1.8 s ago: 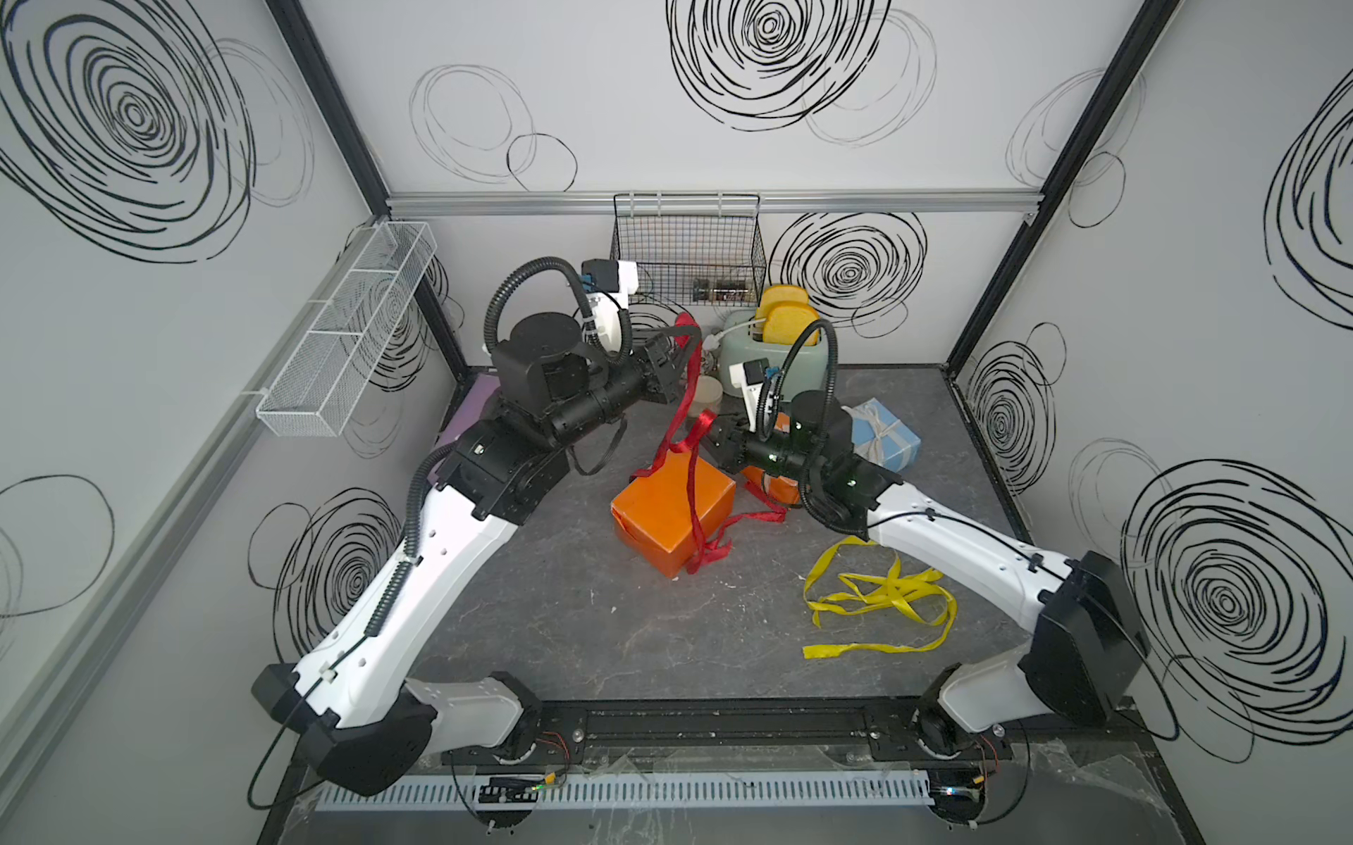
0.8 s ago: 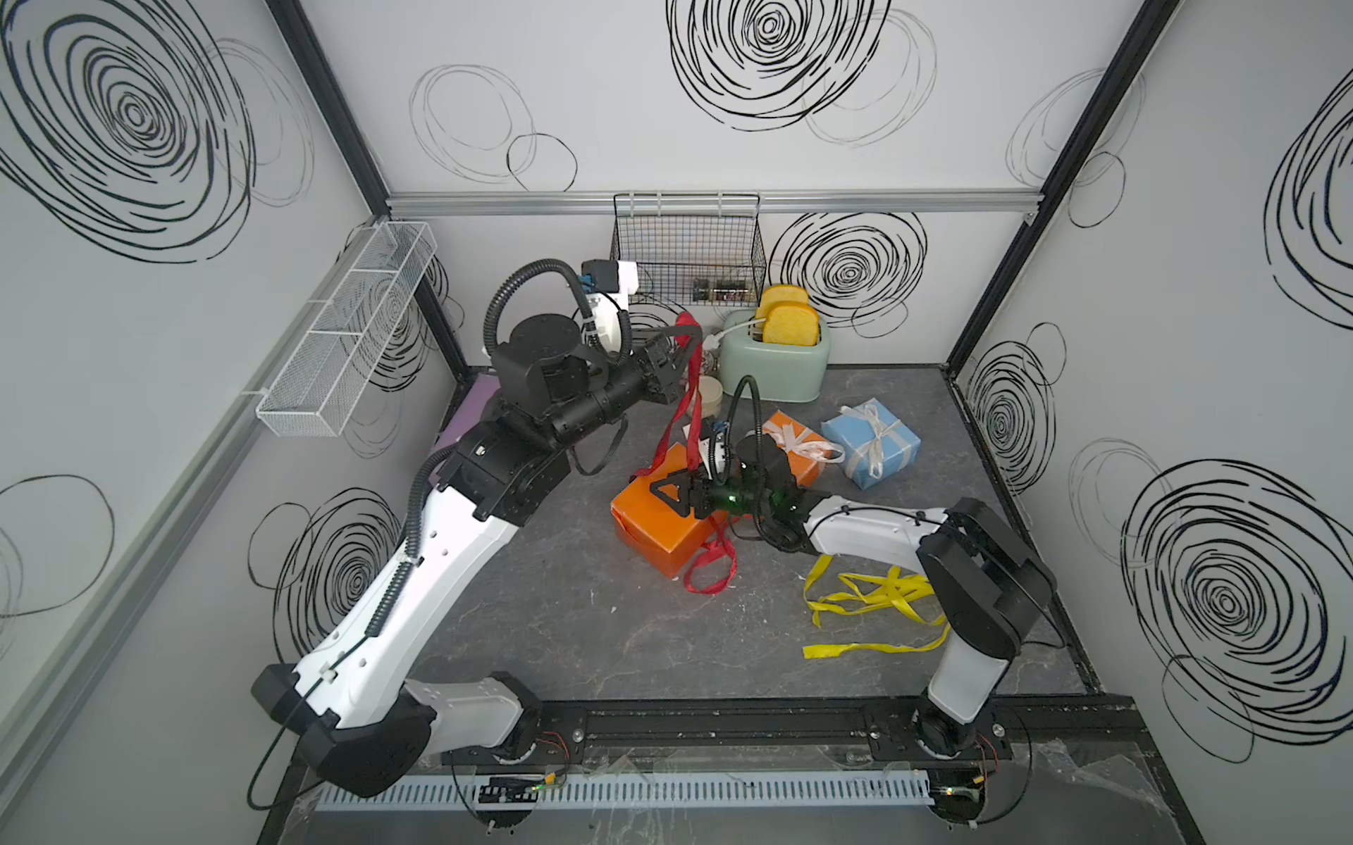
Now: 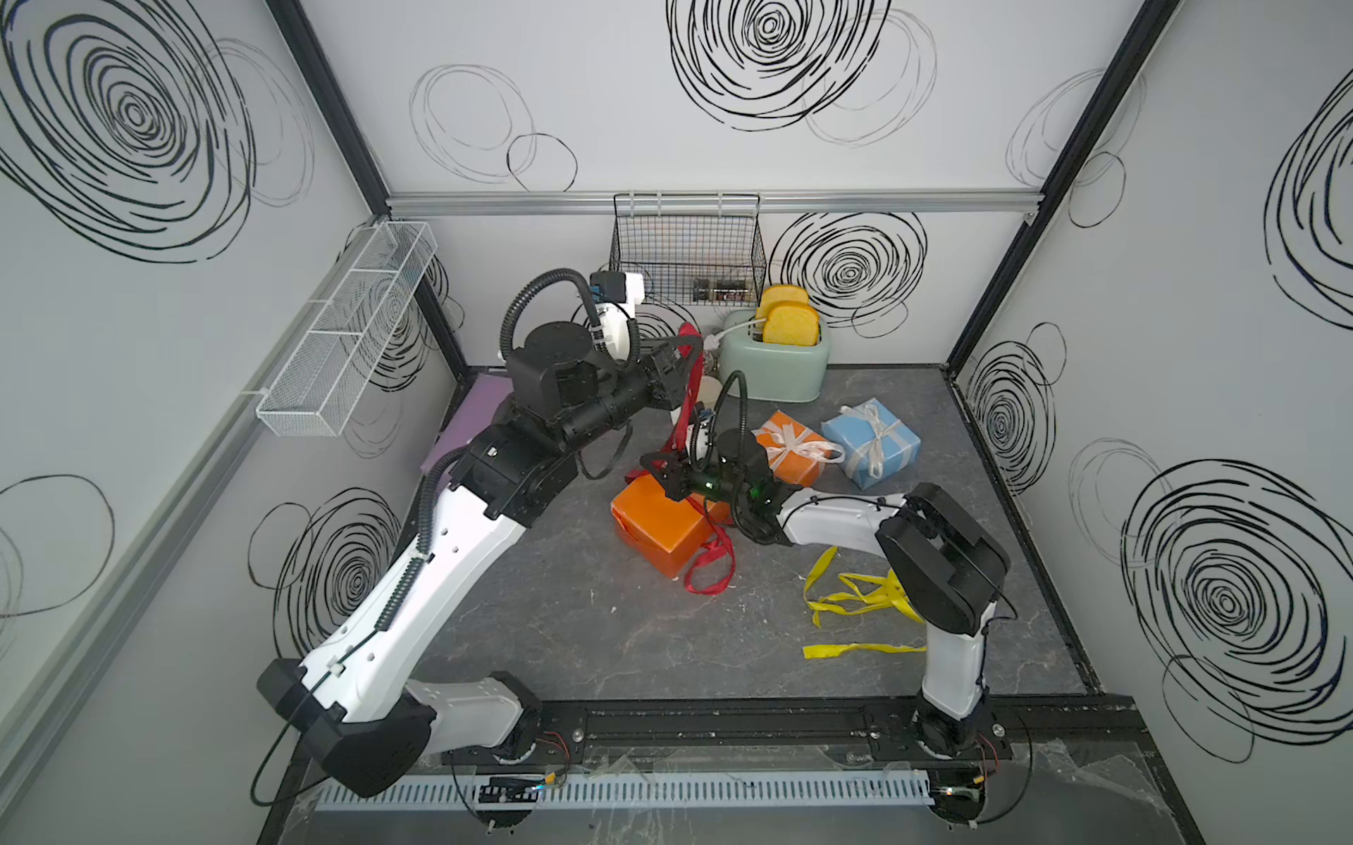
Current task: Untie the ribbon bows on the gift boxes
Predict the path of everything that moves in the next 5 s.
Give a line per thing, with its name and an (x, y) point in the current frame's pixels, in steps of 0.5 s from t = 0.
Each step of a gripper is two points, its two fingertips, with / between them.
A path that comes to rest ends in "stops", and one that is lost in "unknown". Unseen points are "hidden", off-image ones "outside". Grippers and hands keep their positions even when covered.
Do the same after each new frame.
large orange box: (670, 513) (674, 513) (696, 520) (736, 546) (745, 551) (742, 544) (732, 532) (723, 521) (701, 512) (687, 518) (699, 523)
red ribbon: (693, 465) (696, 477) (704, 442) (706, 403) (723, 385) (771, 366) (826, 341) (882, 315) (942, 294) (1013, 297) (1061, 325)
robot's left gripper: (699, 340)/(700, 340) (641, 396)/(660, 392) (621, 469)/(657, 453) (636, 489)/(670, 472) (674, 503)/(720, 502) (713, 541)/(764, 570) (712, 533)/(763, 562) (677, 517)/(731, 530) (639, 522)/(692, 519) (617, 538)/(665, 526) (635, 537)/(686, 534)
robot's right gripper: (641, 459)/(644, 457) (651, 435)/(651, 435) (651, 388)/(652, 388) (653, 311)/(654, 311) (671, 319)/(672, 319) (719, 307)/(720, 307) (729, 313)/(729, 313) (825, 245)/(826, 244) (917, 214)/(918, 214) (1008, 185)/(1010, 185) (1110, 156)/(1111, 156)

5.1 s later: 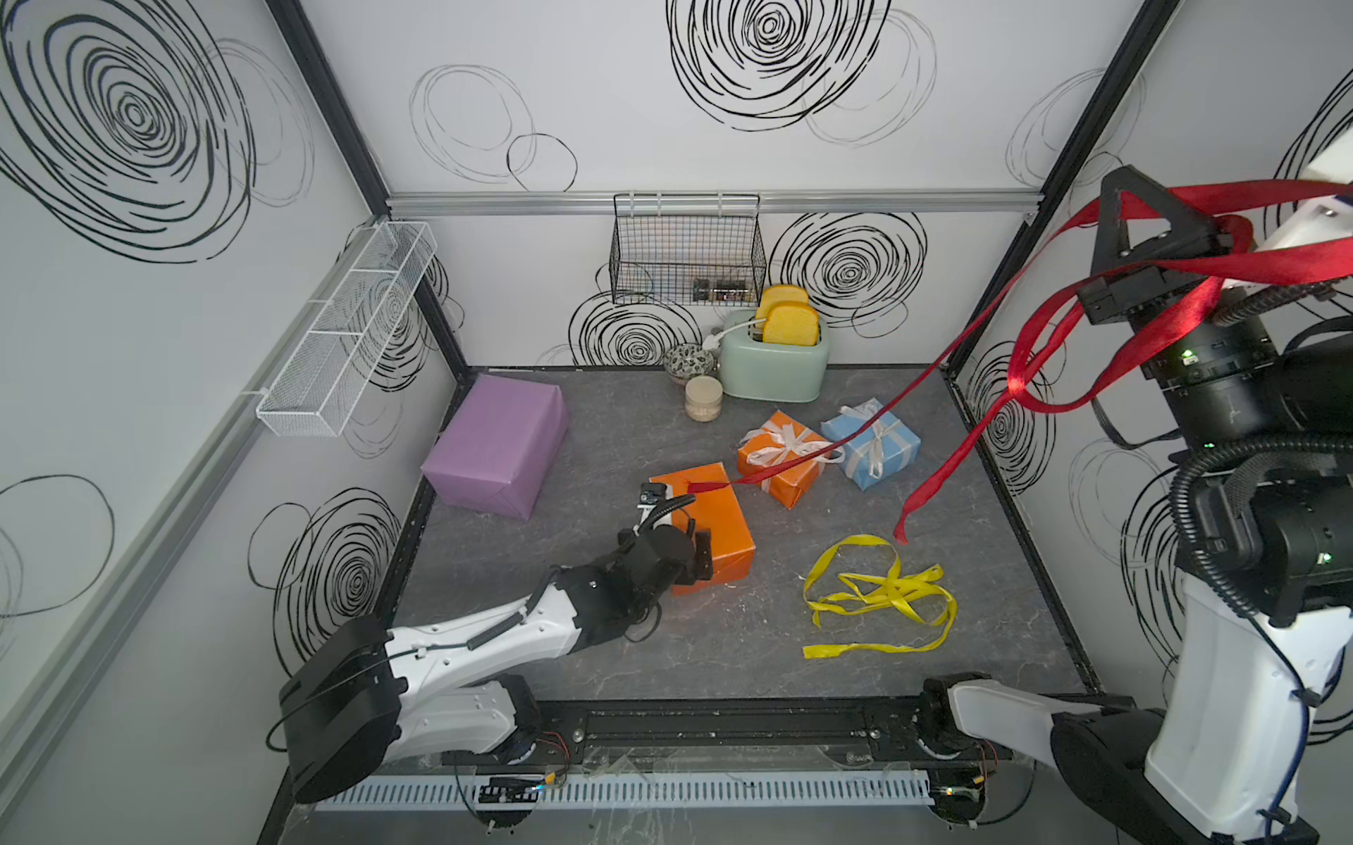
red ribbon: (1070, 332) (934, 453) (877, 526) (852, 547) (843, 553) stops
robot's left gripper: (654, 531)/(708, 533) (724, 503)/(779, 517) (740, 508)/(790, 521) (713, 509)/(760, 518) (704, 510)/(750, 516) (719, 512)/(758, 516) (805, 532)/(838, 532) (823, 531)/(854, 530) (827, 521)/(848, 521) (835, 513)/(836, 513) (829, 532)/(831, 533)
robot's right gripper: (1114, 171)/(1115, 171) (961, 349)/(962, 350) (879, 498)/(881, 500) (862, 527)/(895, 547) (844, 528)/(883, 541) (835, 519)/(880, 525) (832, 511)/(880, 519) (830, 515)/(877, 524) (830, 513)/(877, 522) (835, 512)/(881, 522) (899, 483)/(940, 510)

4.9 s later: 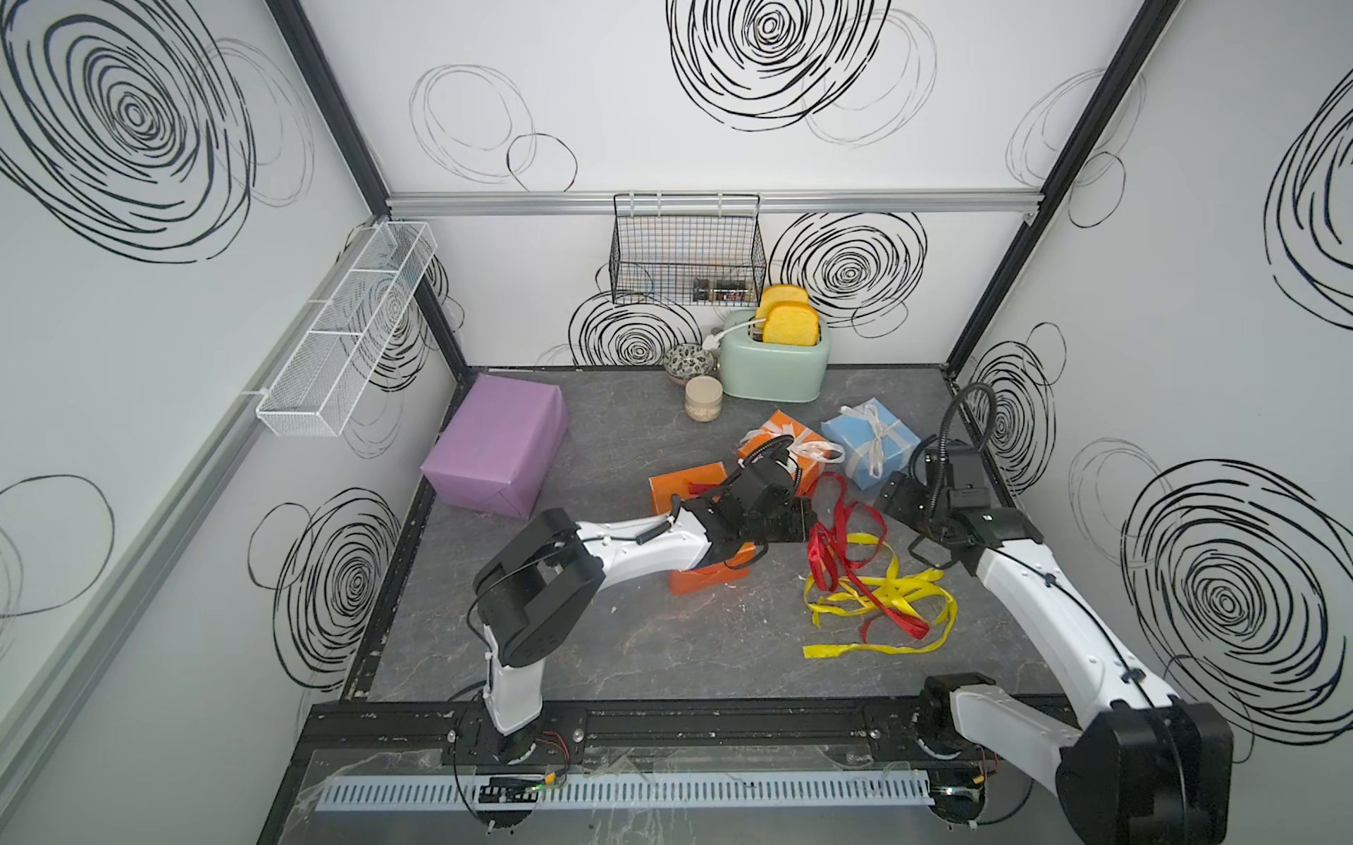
large orange box: (702, 524) (702, 524) (702, 524) (703, 522) (702, 520) (702, 520) (702, 520) (702, 520) (702, 520) (700, 520) (666, 501)
robot's left gripper: (818, 521)/(819, 521) (847, 560)/(896, 574) (707, 464)/(755, 460) (641, 481)/(682, 467) (637, 479)/(675, 462) (636, 475)/(674, 459) (658, 477)/(701, 469) (695, 492)/(743, 500) (641, 459)/(691, 457) (628, 457)/(676, 450) (620, 455)/(668, 445)
robot's right gripper: (882, 491)/(926, 514) (896, 476)/(928, 498) (772, 491)/(804, 493) (687, 487)/(723, 473) (706, 476)/(713, 473) (773, 465)/(775, 466) (900, 485)/(913, 495) (855, 489)/(886, 509) (748, 513)/(790, 511) (718, 534)/(754, 529) (678, 513)/(708, 522)

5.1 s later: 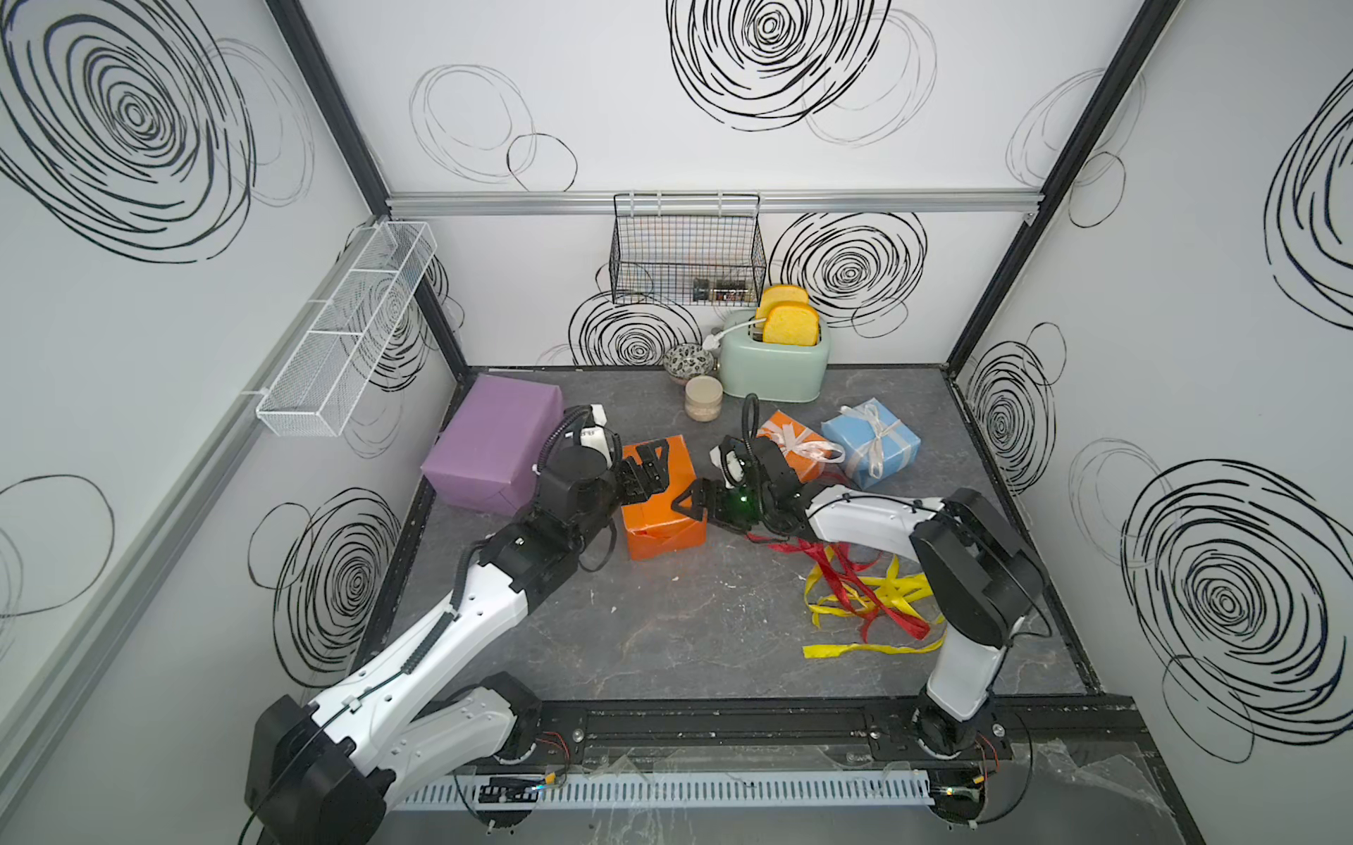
large orange box: (660, 496) (637, 471) (615, 445) stops
red ribbon: (837, 564) (832, 558) (827, 552) (827, 551) (827, 551) (828, 552) (832, 559) (845, 567) (881, 570) (897, 570) (902, 569)
robot's right gripper: (672, 506)/(701, 517) (630, 455)/(655, 474) (639, 444)/(670, 458) (730, 500)/(762, 510) (898, 456)/(922, 481) (725, 496)/(731, 495) (698, 503)/(700, 503) (777, 529)/(780, 529) (881, 537)/(888, 543) (893, 499)/(912, 519) (814, 419)/(858, 434)

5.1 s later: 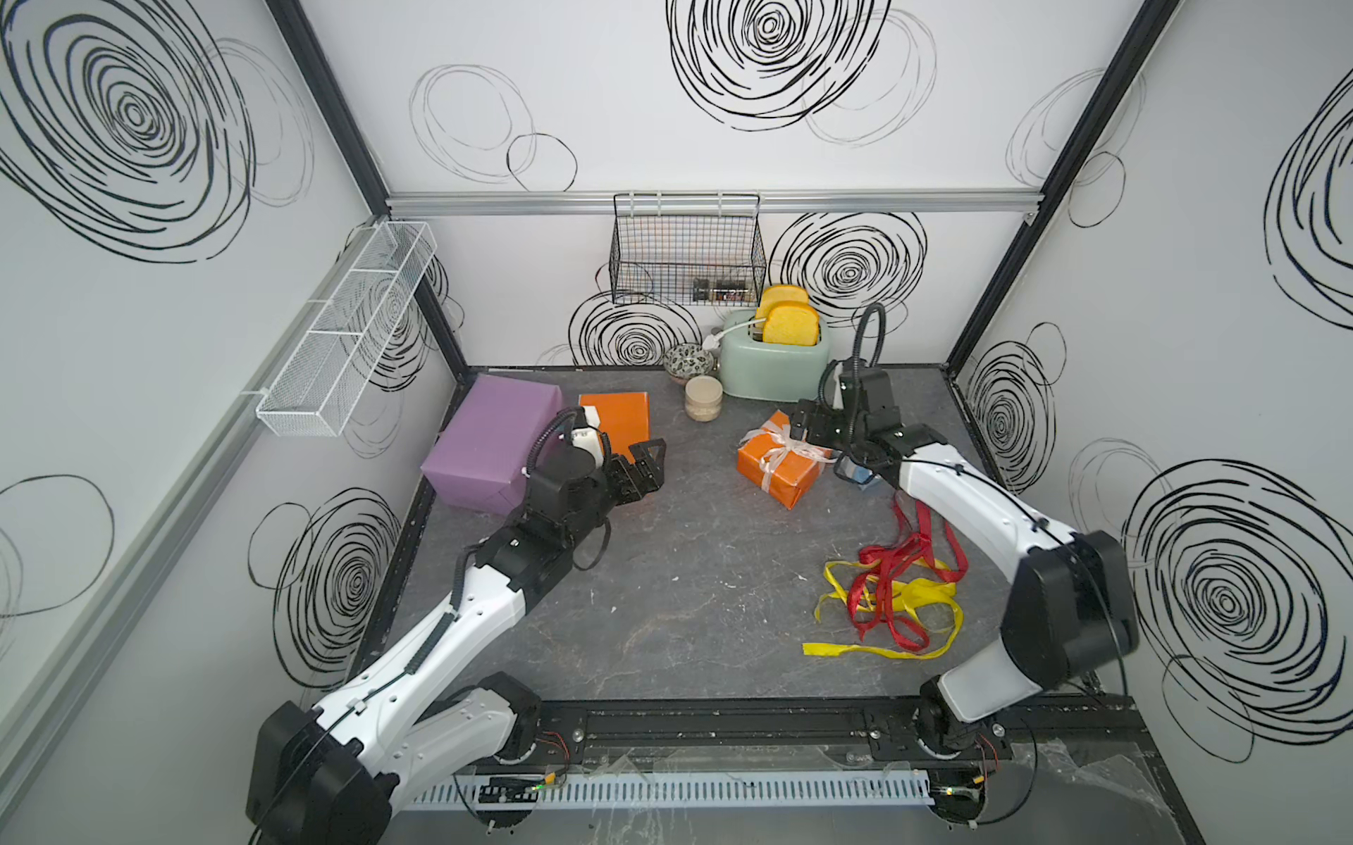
small orange gift box: (784, 458) (784, 458) (767, 471) (717, 523) (687, 553) stops
white ribbon: (789, 446) (789, 446) (776, 461) (724, 512) (693, 543) stops
robot's left gripper: (621, 457)/(664, 444) (655, 471)/(695, 461) (662, 480)/(701, 468) (644, 470)/(683, 455) (630, 463)/(667, 445) (647, 467)/(686, 453) (693, 489)/(733, 490) (653, 532)/(695, 528) (645, 540)/(671, 522) (651, 539)/(679, 520) (652, 525)/(682, 511)
robot's right gripper: (794, 415)/(840, 426) (784, 410)/(828, 418) (750, 431)/(792, 433) (698, 481)/(741, 477) (653, 499)/(698, 486) (774, 494)/(814, 495) (767, 520)/(798, 519) (772, 512)/(805, 512) (753, 525)/(788, 522) stops

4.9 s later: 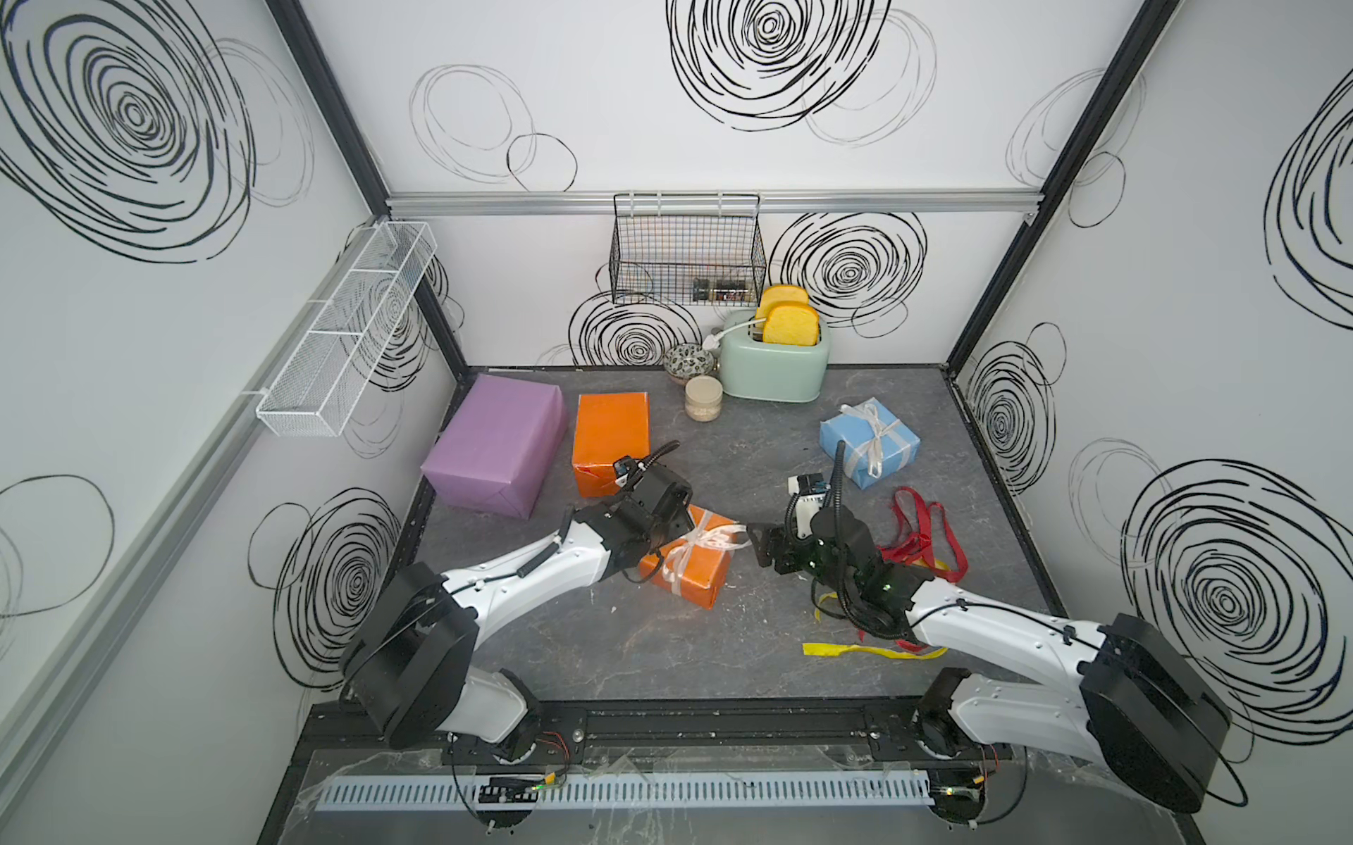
small orange gift box: (687, 553) (687, 553) (689, 556) (712, 556) (755, 547) stops
white ribbon: (693, 543) (693, 543) (698, 545) (723, 551) (757, 532) (756, 526) (754, 521) (748, 515) (729, 516) (718, 537) (715, 537)
robot's left gripper: (652, 527)/(683, 511) (659, 520)/(670, 516) (683, 513)/(683, 512) (748, 500)/(749, 500) (777, 469)/(778, 469) (761, 441)/(762, 441) (740, 395)/(741, 395) (710, 384)/(711, 384) (611, 430)/(620, 428) (572, 504)/(620, 490) (581, 510)/(629, 497)
robot's right gripper: (748, 528)/(784, 522) (748, 528)/(784, 522) (752, 525)/(790, 522) (787, 512)/(821, 519) (783, 514)/(816, 520) (782, 518)/(815, 525) (773, 524)/(805, 531) (772, 524)/(805, 532) (779, 514)/(809, 521) (747, 520)/(769, 517) (775, 523)/(780, 523)

